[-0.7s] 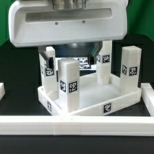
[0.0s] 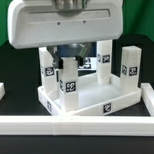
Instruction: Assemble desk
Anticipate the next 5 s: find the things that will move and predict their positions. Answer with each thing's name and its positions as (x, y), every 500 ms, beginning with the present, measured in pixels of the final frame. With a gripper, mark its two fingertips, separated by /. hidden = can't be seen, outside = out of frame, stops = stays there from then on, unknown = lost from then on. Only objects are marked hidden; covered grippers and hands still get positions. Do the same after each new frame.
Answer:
white desk leg: (69, 85) (70, 85) (70, 85) (71, 86) (71, 86) (71, 86) (69, 86) (68, 86) (66, 86) stops
white desk top: (89, 97) (90, 97) (91, 97) (92, 97) (92, 97) (92, 97) (92, 98) (93, 98) (94, 98) stops
white desk leg: (130, 71) (132, 71) (133, 71) (135, 71) (135, 71) (135, 71) (135, 72) (135, 73) (136, 74) (138, 76) (138, 76)
white desk leg: (104, 61) (106, 61) (107, 61) (109, 62) (109, 62) (109, 62) (110, 62) (111, 63) (114, 63) (117, 64) (117, 64)
white desk leg: (49, 73) (50, 73) (51, 72) (52, 72) (52, 72) (52, 72) (52, 72) (52, 72) (54, 71) (56, 71) (55, 71)
gripper: (62, 67)/(77, 65) (58, 67)/(74, 67) (60, 67)/(71, 70) (57, 66)/(72, 71) (49, 67)/(81, 71) (53, 70)/(87, 67) (56, 72)/(82, 68) (61, 71)/(76, 69) (53, 70)/(68, 71) (54, 69)/(63, 73) (53, 68)/(67, 75)

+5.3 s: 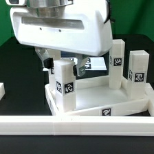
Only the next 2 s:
white desk leg: (116, 64) (116, 64) (116, 64) (119, 65) (120, 65)
gripper: (50, 68)/(76, 73) (51, 71)/(85, 70) (47, 73)/(80, 68) (56, 72)/(71, 70) (53, 71)/(68, 71)

